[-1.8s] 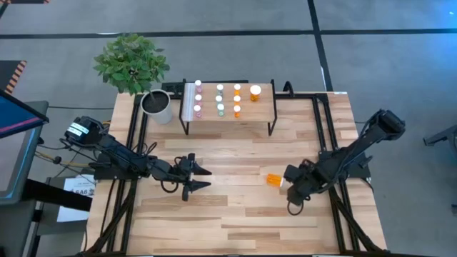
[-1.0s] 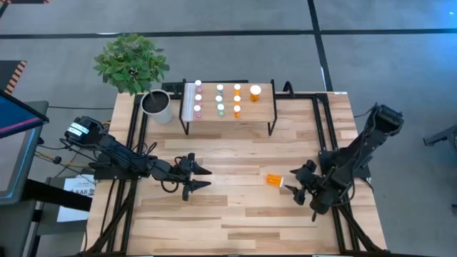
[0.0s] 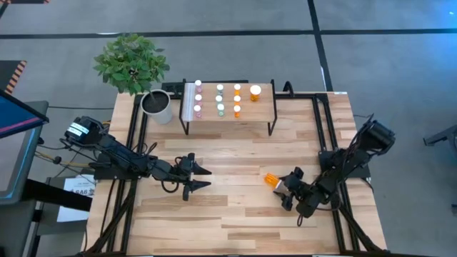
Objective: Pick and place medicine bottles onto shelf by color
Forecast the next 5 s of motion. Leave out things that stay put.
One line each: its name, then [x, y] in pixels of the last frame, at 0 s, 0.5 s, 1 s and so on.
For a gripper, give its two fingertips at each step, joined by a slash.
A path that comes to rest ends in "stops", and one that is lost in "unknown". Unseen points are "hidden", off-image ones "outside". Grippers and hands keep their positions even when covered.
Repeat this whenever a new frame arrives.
large orange pill bottle with white cap: [273, 181] [272, 179] [271, 177] [269, 160] [264, 124] [261, 110] hidden hidden hidden hidden hidden
robot's right gripper: [273, 191]/[278, 178] [272, 189]/[277, 178] [271, 190]/[275, 182] [269, 177]/[274, 167] [269, 132]/[274, 124] [266, 120]/[272, 114] [260, 118]/[268, 112] stops

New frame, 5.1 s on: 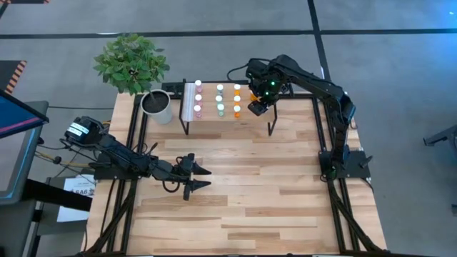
robot's left gripper: [211, 174]/[211, 183] [211, 174]/[211, 183] [211, 174]/[211, 183] [211, 174]/[211, 183] [211, 174]/[211, 183] [211, 174]/[211, 183] [211, 174]/[211, 183] [212, 173]/[211, 183] [199, 161]/[195, 172] [183, 146]/[181, 157] [182, 141]/[182, 152]
robot's right gripper: [261, 115]/[269, 109] [261, 116]/[268, 109] [261, 116]/[268, 110] [260, 116]/[268, 110] [260, 117]/[269, 109] [258, 117]/[268, 107] [268, 110]/[278, 98] [284, 129]/[288, 113] [282, 159]/[279, 142] [268, 171]/[265, 154] [253, 173]/[252, 159]

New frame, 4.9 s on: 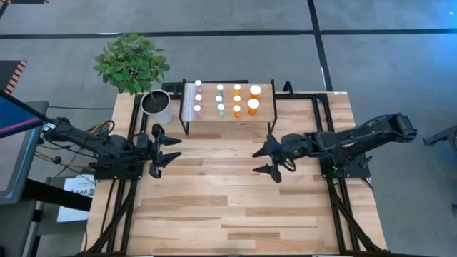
robot's left gripper: [183, 141]/[182, 152] [169, 133]/[170, 143] [171, 141]/[172, 146] [177, 151]/[177, 151] [177, 154]/[177, 154] [177, 161]/[177, 161] stops
robot's right gripper: [254, 171]/[254, 157] [267, 163]/[267, 162] [289, 154]/[289, 153] [290, 159]/[290, 159] [288, 161]/[288, 161] stops

